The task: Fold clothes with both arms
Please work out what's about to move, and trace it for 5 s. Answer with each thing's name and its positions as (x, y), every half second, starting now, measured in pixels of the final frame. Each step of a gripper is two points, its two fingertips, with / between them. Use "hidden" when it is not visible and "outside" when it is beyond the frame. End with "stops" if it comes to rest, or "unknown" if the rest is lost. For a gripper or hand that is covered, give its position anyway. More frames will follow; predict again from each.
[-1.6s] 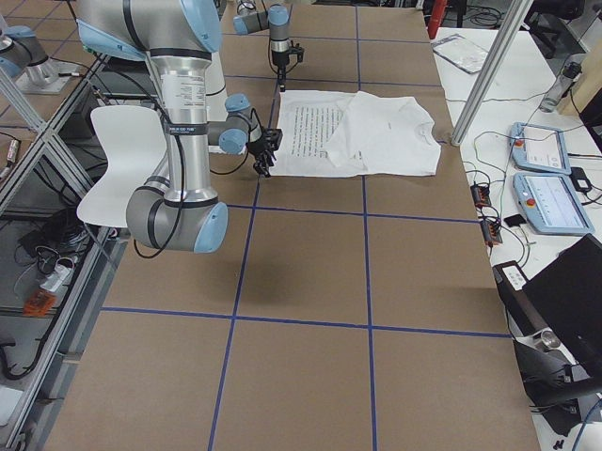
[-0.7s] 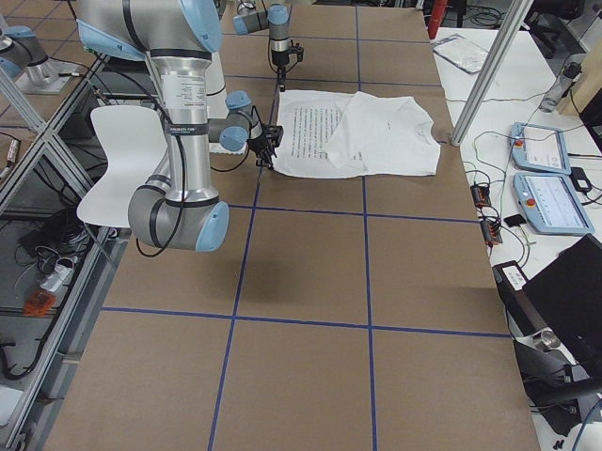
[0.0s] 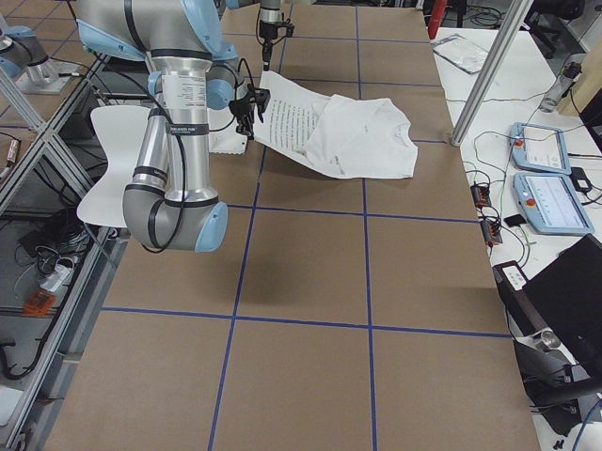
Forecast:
robot's left gripper: (267, 72)/(267, 72) (265, 57)/(265, 57) (304, 52)/(304, 52) (328, 53)/(328, 53) (346, 65)/(346, 66) (361, 80)/(361, 80) (366, 84)/(366, 84) (366, 82)/(366, 84) (350, 72)/(347, 81) (326, 79)/(321, 89) (317, 88)/(313, 97)
robot's right gripper: (253, 139)/(253, 140) (254, 124)/(254, 125) (288, 115)/(288, 116) (320, 109)/(319, 109) (345, 119)/(344, 120) (363, 142)/(363, 143) (366, 154)/(366, 155) (368, 155)/(366, 160) (365, 146)/(363, 162) stops

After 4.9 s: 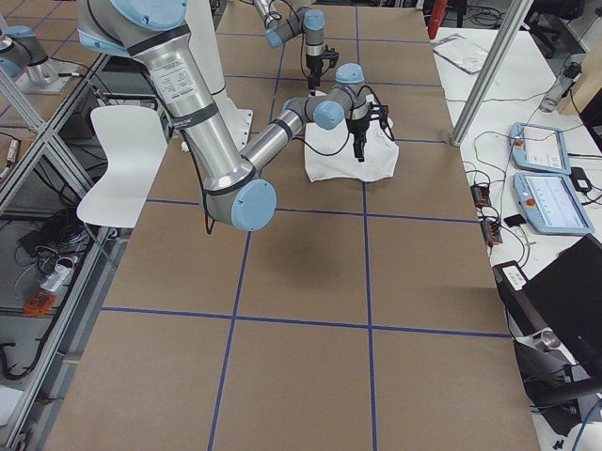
white printed T-shirt: (350, 139) (350, 139) (350, 138) (345, 127) (361, 119) (376, 112) (379, 111) (378, 112) stops
robot's left gripper: (318, 86)/(313, 96) (317, 94)/(313, 101) (315, 97)/(315, 98) (331, 80)/(331, 81) (378, 68)/(378, 69) (401, 69)/(401, 70) (393, 60)/(389, 68) (389, 55)/(384, 65) stops
robot's right gripper: (364, 144)/(362, 161) (363, 144)/(361, 161) (363, 144)/(361, 161) (362, 142)/(360, 159) (360, 137)/(358, 154) (358, 133)/(356, 151) (377, 121)/(373, 137) (382, 122)/(378, 137) (377, 130)/(374, 142) (375, 134)/(373, 145) (374, 141)/(373, 143)

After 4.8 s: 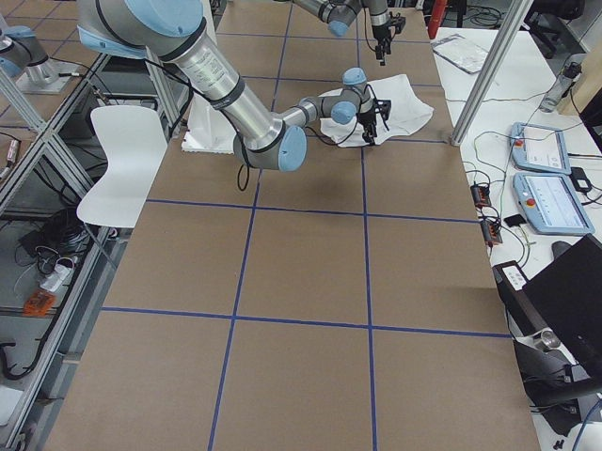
white printed T-shirt: (378, 112) (374, 119) (369, 127) (365, 134) (361, 138) stops
robot's left gripper: (388, 55)/(383, 66) (388, 55)/(382, 66) (388, 56)/(382, 66) (388, 56)/(382, 67) (385, 58)/(380, 68) (380, 61)/(374, 70) (339, 81)/(334, 88) (304, 100)/(300, 109) (298, 104)/(294, 114) (296, 110)/(293, 117) (295, 112)/(292, 120)
robot's right gripper: (375, 137)/(373, 145) (373, 140)/(373, 140) (361, 143)/(360, 143) (347, 158)/(347, 159) (341, 164)/(340, 164) (338, 159)/(336, 167) (346, 153)/(344, 171) stops

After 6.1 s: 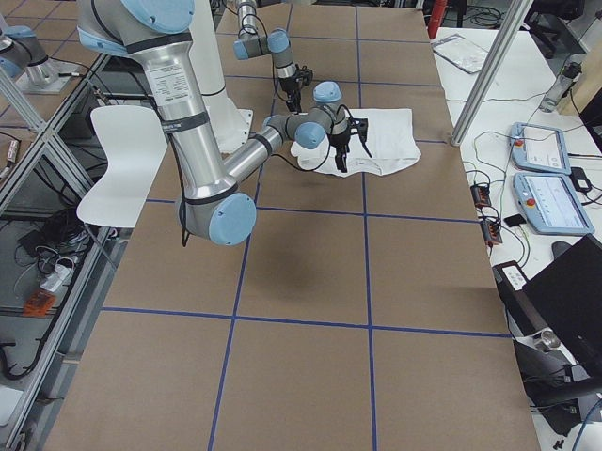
robot's left gripper: (300, 113)/(298, 118) (300, 113)/(298, 118) (299, 113)/(297, 119) (299, 113)/(296, 119) (298, 113)/(295, 120) (297, 114)/(295, 120) (299, 116)/(299, 116) (302, 113)/(302, 113) (300, 103)/(300, 103) (296, 103)/(295, 104) (294, 99)/(290, 105)

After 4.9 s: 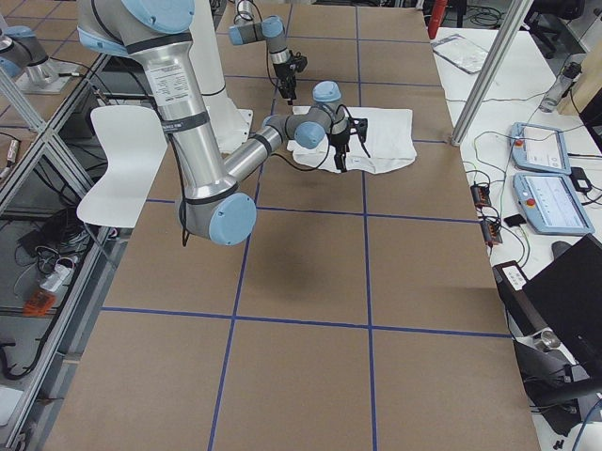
robot's left gripper: (295, 101)/(292, 105) (294, 98)/(288, 107) (303, 100)/(299, 109) (304, 104)/(302, 111) (303, 106)/(301, 114) (301, 111)/(299, 116) (299, 113)/(299, 114) stops
robot's right gripper: (347, 153)/(344, 171) (345, 149)/(342, 167) (343, 147)/(340, 165) (343, 146)/(340, 165) (343, 147)/(340, 165) (343, 147)/(340, 166) (340, 143)/(336, 162) (317, 134)/(303, 149) (304, 137)/(286, 149) (302, 141)/(285, 152) (301, 145)/(284, 156)

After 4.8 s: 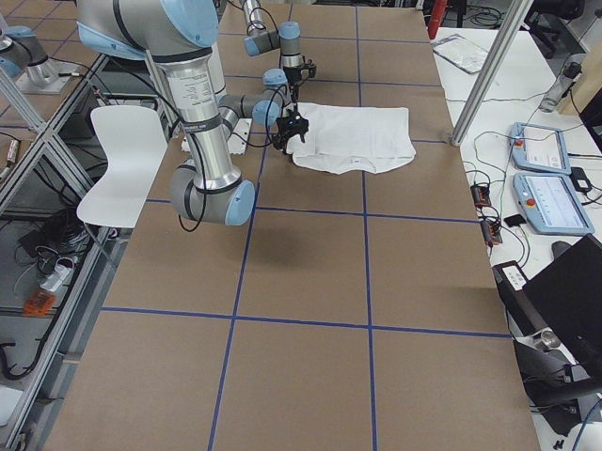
white printed T-shirt: (352, 138) (352, 138) (352, 138) (348, 138) (333, 136) (318, 134) (314, 135) (319, 138) (324, 141) (328, 141) (332, 141)
robot's left gripper: (296, 111)/(295, 111) (295, 111)/(295, 111) (295, 110)/(295, 111) (295, 110)/(295, 111) (294, 108)/(294, 108) (278, 81)/(278, 81) (286, 79)/(285, 79) (314, 90)/(314, 90) (330, 102)/(330, 103) (344, 105)/(344, 106) (353, 110)/(353, 110)
robot's right gripper: (303, 143)/(286, 154) (299, 148)/(282, 159) (299, 151)/(288, 158) (297, 153)/(296, 154) (290, 142)/(289, 143) (270, 120)/(269, 120) (282, 118)/(281, 119) (307, 125)/(306, 126) (327, 138)/(327, 139) (339, 140)/(339, 141) (345, 145)/(344, 146)

